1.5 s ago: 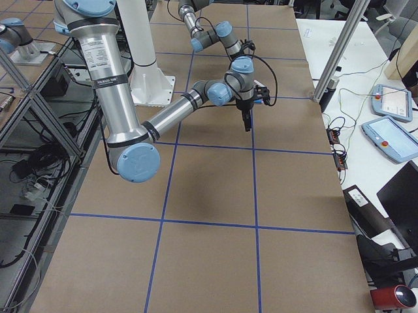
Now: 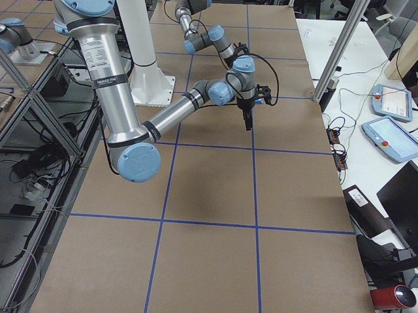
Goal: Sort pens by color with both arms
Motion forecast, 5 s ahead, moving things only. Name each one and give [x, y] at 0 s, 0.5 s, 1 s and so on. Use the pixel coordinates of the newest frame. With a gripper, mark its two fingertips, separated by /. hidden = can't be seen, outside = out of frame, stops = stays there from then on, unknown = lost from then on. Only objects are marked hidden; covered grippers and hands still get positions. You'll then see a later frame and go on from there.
robot's left gripper: [245, 78]/[247, 83] [249, 63]/[251, 68] [250, 44]/[251, 49] [247, 36]/[246, 42] [248, 30]/[247, 35] [250, 25]/[247, 31] stops
robot's right gripper: [246, 116]/[249, 130] [247, 112]/[250, 125] [247, 101]/[249, 114] [241, 88]/[242, 101] [239, 79]/[239, 91] [239, 71]/[239, 83] [239, 69]/[238, 81] [237, 72]/[236, 82] [237, 74]/[236, 83] stops

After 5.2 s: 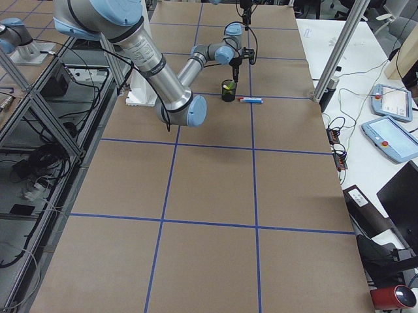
green marker: [229, 89] [229, 89] [229, 89] [229, 89] [228, 88] [227, 86] [228, 77] [233, 69] [245, 65] [249, 64] [253, 64]
robot's right gripper: [236, 78]/[236, 82] [236, 79]/[236, 82] [236, 79]/[236, 83] [236, 80]/[235, 83] [235, 80]/[235, 83] [234, 80]/[234, 82] [232, 70]/[232, 72] [241, 61]/[241, 63] [252, 58]/[252, 61] [259, 58]/[258, 61] [259, 64]/[257, 67]

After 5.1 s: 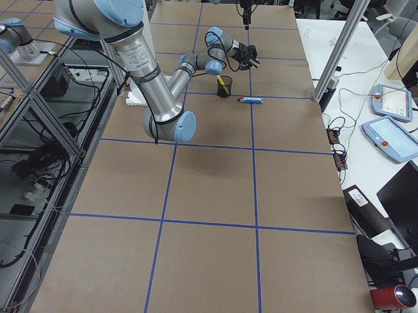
green marker: [253, 64] [254, 67] [255, 69] [257, 72] [259, 74] [260, 78] [257, 86] [255, 88] [252, 90] [250, 92] [246, 87]
robot's right gripper: [259, 64]/[257, 67] [256, 67]/[254, 70] [256, 70]/[254, 72] [259, 74]/[257, 77] [259, 77]/[258, 79] [260, 77]/[258, 79] [256, 84]/[255, 87] [255, 86]/[254, 89] [257, 81]/[255, 85] [258, 75]/[252, 87] [258, 74]/[250, 88]

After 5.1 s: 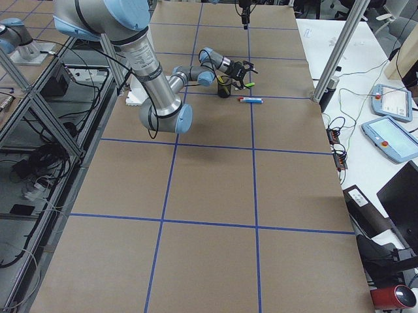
robot's left gripper: [248, 24]/[246, 30] [248, 23]/[247, 29] [250, 24]/[250, 29] [246, 29]/[248, 33] [239, 40]/[241, 45] [227, 54]/[230, 59] [220, 66]/[222, 72] [219, 71]/[221, 77] stops
robot's right gripper: [257, 75]/[250, 89] [258, 85]/[253, 98] [262, 96]/[259, 108] [261, 104]/[260, 117] [254, 115]/[257, 128] [250, 123]/[256, 136] [249, 128]/[256, 140] stops

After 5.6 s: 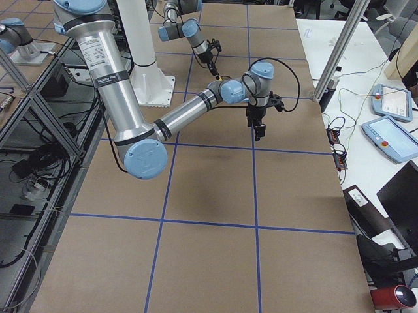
yellow marker: [224, 85] [224, 85] [224, 82] [224, 76] [224, 69] [233, 64] [242, 59] [246, 62] [249, 69] [250, 74] hidden
robot's left gripper: [218, 76]/[219, 79] [219, 77]/[219, 79] [219, 77]/[219, 78] [220, 71]/[220, 72] [219, 62]/[219, 63] [227, 53]/[227, 54] [237, 50]/[237, 51] [245, 58]/[245, 59] [245, 63]/[246, 65] [242, 69]/[242, 70] [241, 68]/[242, 71]

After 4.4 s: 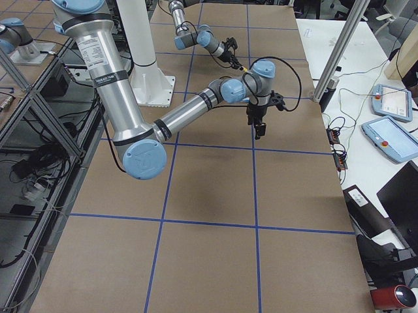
robot's left gripper: [242, 68]/[243, 69] [241, 69]/[242, 71] [239, 63]/[241, 71] [238, 52]/[238, 61] [239, 39]/[239, 47] [245, 23]/[245, 31] [252, 8]/[250, 17] outside/[256, 6] outside outside outside
robot's right gripper: [250, 125]/[257, 139] [250, 125]/[257, 139] [251, 125]/[258, 139] [253, 124]/[260, 138] [255, 124]/[262, 138] [258, 131]/[263, 145] [260, 150]/[265, 165] [262, 172]/[269, 189] [259, 182]/[265, 201] [258, 197]/[264, 218] [258, 205]/[264, 226]

